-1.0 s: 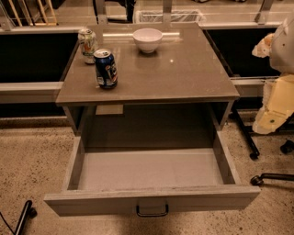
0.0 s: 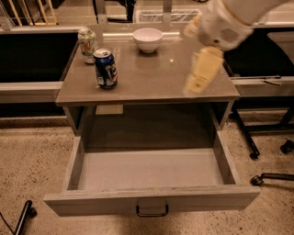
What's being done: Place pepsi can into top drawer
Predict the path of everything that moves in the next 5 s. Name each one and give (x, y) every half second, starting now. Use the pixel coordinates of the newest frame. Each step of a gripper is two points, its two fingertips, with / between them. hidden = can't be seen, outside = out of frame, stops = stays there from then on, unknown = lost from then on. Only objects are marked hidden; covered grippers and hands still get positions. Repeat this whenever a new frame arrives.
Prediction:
blue Pepsi can: (106, 69) (106, 69) (106, 69) (106, 69) (106, 69) (106, 69) (104, 70) (105, 73) (107, 71) (117, 83) (123, 97)
robot gripper with yellow fingers: (190, 93)/(186, 32) (153, 86)/(158, 34) (116, 79)/(129, 36) (99, 77)/(111, 42) (92, 76)/(102, 44) (88, 75)/(97, 47) (87, 71)/(94, 54) (90, 70)/(94, 56) (94, 70)/(96, 54) (102, 84)/(104, 64) (108, 102)/(109, 78)

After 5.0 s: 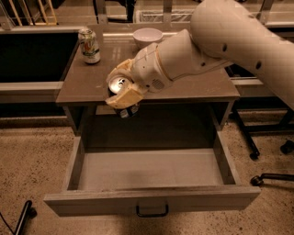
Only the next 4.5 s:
blue Pepsi can: (123, 97) (130, 117) (136, 137) (138, 139) (145, 147) (147, 150) stops
robot gripper with yellow fingers: (108, 102)/(109, 78) (114, 122)/(117, 99) (121, 141)/(126, 120) (124, 143)/(129, 123) (134, 148)/(139, 131) (135, 151)/(140, 134) (136, 152)/(141, 135) (137, 153)/(142, 135) (137, 164)/(149, 126) (140, 169)/(153, 123)

